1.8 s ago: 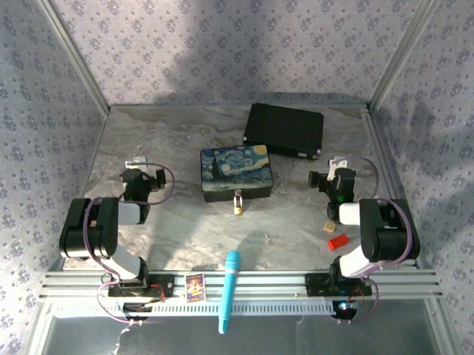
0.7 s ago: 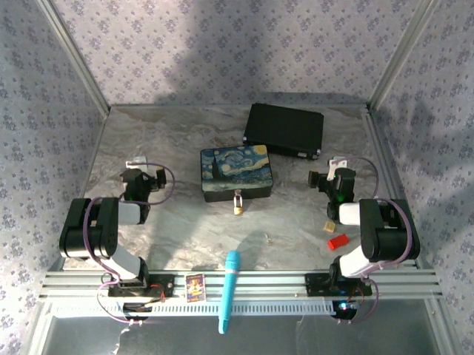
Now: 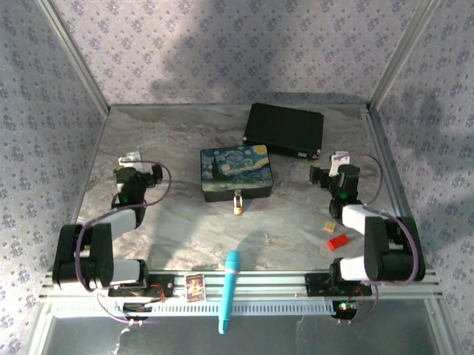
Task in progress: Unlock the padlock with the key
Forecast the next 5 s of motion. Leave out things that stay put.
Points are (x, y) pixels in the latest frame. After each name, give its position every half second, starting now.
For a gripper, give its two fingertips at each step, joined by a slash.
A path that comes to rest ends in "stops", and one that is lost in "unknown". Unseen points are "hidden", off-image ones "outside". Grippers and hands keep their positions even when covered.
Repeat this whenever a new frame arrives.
robot's left gripper: (127, 168)/(153, 164) (135, 174)/(155, 161) (188, 200)/(206, 190) (208, 211)/(228, 204) (213, 209)/(233, 202) (212, 208)/(232, 202) (212, 208)/(232, 202) (210, 209)/(231, 202) (225, 213)/(238, 203) (239, 208)/(244, 203) (242, 206)/(242, 206)
robot's right gripper: (316, 166)/(342, 166) (312, 156)/(335, 162) (273, 202)/(289, 201) (268, 240)/(278, 237) (269, 243)/(277, 240) (269, 243)/(276, 240) (262, 242)/(269, 239) (267, 240)/(268, 239) (262, 226)/(262, 226) (252, 212)/(252, 212) (247, 211)/(248, 211)

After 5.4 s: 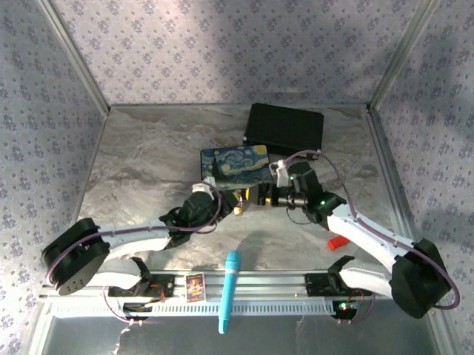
small silver key: (245, 197) (238, 191) (237, 191) (235, 191) (234, 191) (235, 192) (236, 192) (245, 198) (254, 204) (264, 210) (259, 210)
robot's left gripper: (238, 198)/(238, 198) (238, 184)/(238, 184) (237, 185)/(237, 185) (234, 185)/(234, 185) (233, 184)/(233, 184) (233, 183)/(233, 183) (224, 186)/(234, 183) (218, 200)/(233, 197) (233, 204)/(245, 203) (239, 207)/(245, 207) (241, 207)/(243, 206)
robot's right gripper: (246, 194)/(259, 194) (241, 189)/(243, 188) (238, 190)/(239, 189) (235, 190)/(236, 189) (235, 189)/(236, 188) (234, 189)/(234, 189) (239, 190)/(239, 190) (260, 196)/(260, 196) (267, 204)/(267, 204) (266, 209)/(266, 209) (260, 209)/(260, 209)

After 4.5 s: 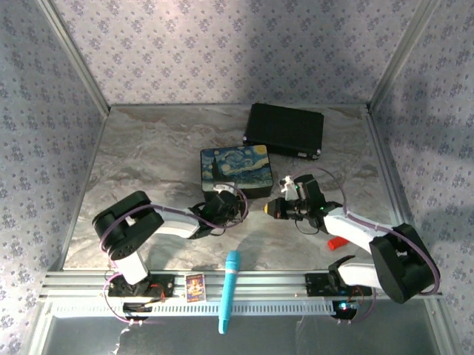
small silver key: (264, 210) (259, 210) (254, 211) (252, 209) (250, 206) (249, 205) (248, 204) (249, 202) (250, 202) (250, 202) (254, 208)
robot's left gripper: (239, 207)/(245, 207) (241, 207)/(243, 206) (239, 202)/(241, 201) (240, 201)/(241, 200) (241, 201)/(242, 200) (241, 201)/(242, 199) (242, 200)/(243, 198) (243, 198)/(243, 196) (242, 198)/(243, 196) (246, 201)/(247, 199) (246, 206)/(248, 203)
robot's right gripper: (266, 209)/(266, 209) (260, 209)/(260, 209) (256, 209)/(256, 209) (253, 207)/(253, 207) (252, 204)/(252, 204) (253, 206)/(253, 206) (251, 206)/(251, 206) (253, 201)/(253, 201) (252, 200)/(252, 200) (251, 197)/(252, 197) (254, 205)/(254, 205)

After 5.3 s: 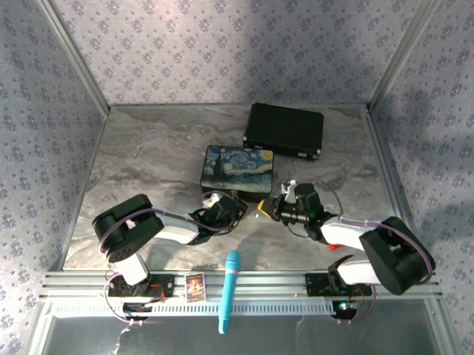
small silver key: (258, 213) (252, 206) (246, 199) (243, 198) (240, 196) (239, 195) (251, 189) (249, 191) (238, 198) stops
robot's left gripper: (241, 212)/(245, 206) (234, 208)/(242, 196) (240, 202)/(243, 195) (238, 200)/(240, 196) (238, 200)/(239, 197) (239, 198)/(239, 198) (226, 179)/(226, 179) (231, 199)/(231, 199) (233, 202)/(233, 202) (234, 199)/(234, 199) (232, 194)/(236, 196)
robot's right gripper: (259, 206)/(259, 206) (259, 202)/(259, 202) (248, 191)/(248, 191) (245, 192)/(245, 192) (243, 190)/(243, 190) (241, 191)/(241, 191) (258, 181)/(269, 185) (245, 194)/(247, 190) (236, 201)/(236, 198) (237, 200)/(237, 200) (237, 197)/(237, 197)

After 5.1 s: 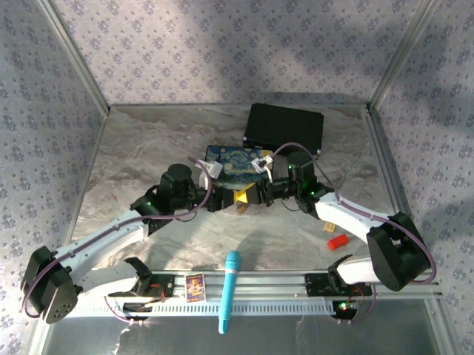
small silver key: (237, 197) (237, 195) (238, 195) (242, 195) (252, 196) (261, 198) (268, 202) (266, 210) (262, 214) (259, 216) (254, 211)
Starry Night tin box: (237, 174) (237, 174) (237, 174) (237, 174) (237, 174) (237, 174) (237, 174) (237, 173) (233, 174) (228, 174) (224, 174)
robot's left gripper: (236, 195)/(239, 196) (237, 192)/(237, 192) (237, 191)/(237, 191) (238, 193)/(238, 193) (230, 191)/(241, 191) (224, 203)/(239, 200) (227, 210)/(241, 207) (238, 205)/(242, 204) (239, 206)/(243, 205) (241, 209)/(244, 208) (238, 207)/(239, 206)
robot's right gripper: (237, 196)/(237, 196) (238, 194)/(239, 192) (241, 190)/(241, 190) (239, 192)/(239, 192) (243, 193)/(243, 193) (263, 196)/(263, 196) (272, 204)/(272, 204) (269, 207)/(269, 207) (267, 212)/(267, 212) (262, 215)/(262, 216) (259, 212)/(259, 212)

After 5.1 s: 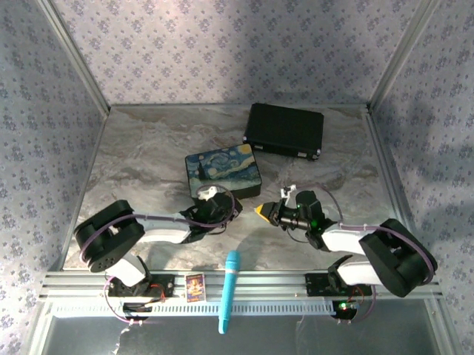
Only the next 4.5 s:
small silver key: (253, 210) (246, 208) (243, 208) stops
Starry Night tin box: (223, 174) (218, 171) (214, 170) (212, 170) stops
robot's right gripper: (257, 210)/(257, 210) (250, 213)/(250, 213) (245, 208)/(245, 208) stops

